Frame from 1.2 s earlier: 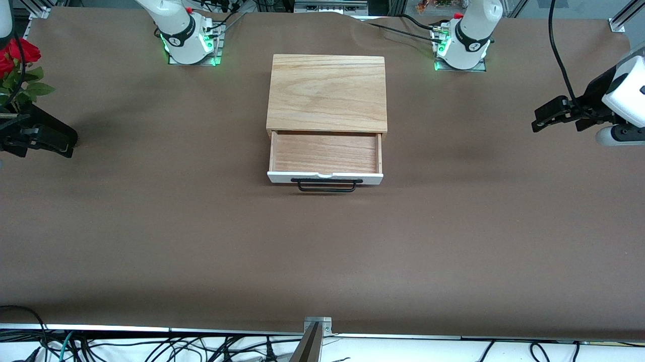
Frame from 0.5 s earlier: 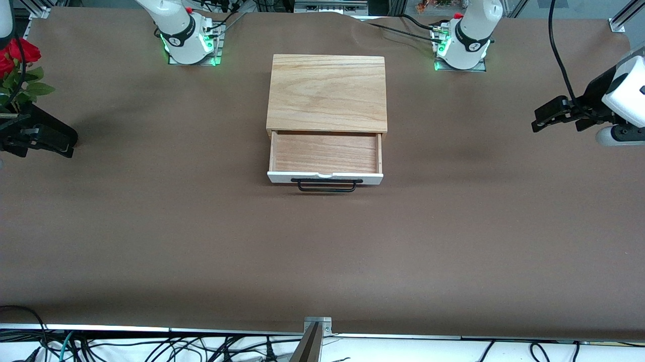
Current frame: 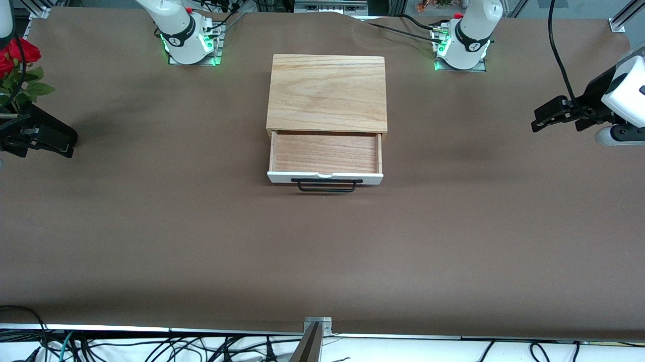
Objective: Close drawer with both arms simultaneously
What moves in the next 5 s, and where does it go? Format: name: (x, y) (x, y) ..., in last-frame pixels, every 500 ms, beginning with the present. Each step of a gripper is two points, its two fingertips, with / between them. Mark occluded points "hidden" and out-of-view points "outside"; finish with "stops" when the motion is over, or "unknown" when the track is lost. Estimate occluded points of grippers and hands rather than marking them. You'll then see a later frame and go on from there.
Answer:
robot's left gripper: (533, 128)/(574, 127) (533, 128)/(574, 127) (533, 128)/(574, 127) (533, 128)/(574, 127) (533, 128)/(574, 127) (532, 128)/(572, 127) (504, 129)/(540, 132) (466, 135)/(501, 140) (428, 153)/(460, 160) (389, 186)/(418, 192) (358, 192)/(386, 197)
robot's right gripper: (28, 155)/(70, 155) (29, 155)/(71, 156) (29, 156)/(71, 156) (29, 156)/(71, 156) (30, 156)/(72, 157) (73, 173)/(112, 170) (163, 204)/(197, 196) (217, 213)/(246, 204) (250, 213)/(279, 205) (261, 208)/(289, 200) (269, 194)/(297, 186)

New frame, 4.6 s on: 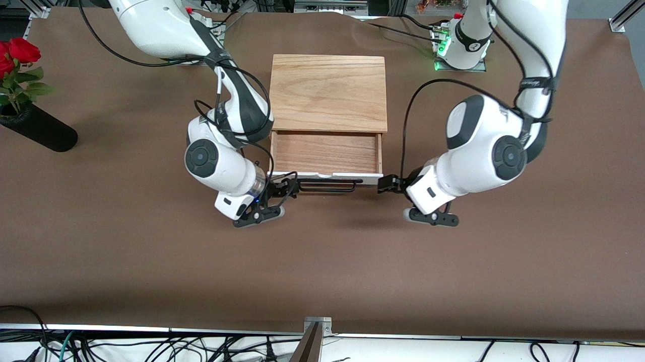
white-fronted wooden drawer: (326, 142) (326, 141) (326, 138) (326, 131) (327, 117) (328, 104) stops
robot's left gripper: (379, 190)/(408, 195) (356, 191)/(383, 196) (348, 177)/(375, 183) (350, 170)/(377, 175) (353, 155)/(380, 159) (359, 139)/(385, 144) (360, 135)/(387, 140) (372, 141)/(400, 145) (416, 149)/(449, 154) (475, 119)/(516, 122) (497, 116)/(540, 118)
robot's right gripper: (266, 204)/(294, 196) (270, 191)/(297, 183) (269, 186)/(296, 178) (271, 181)/(297, 172) (272, 167)/(298, 158) (267, 152)/(293, 142) (267, 146)/(293, 136) (266, 146)/(292, 137) (250, 177)/(278, 168) (189, 198)/(221, 193) (92, 187)/(129, 190)

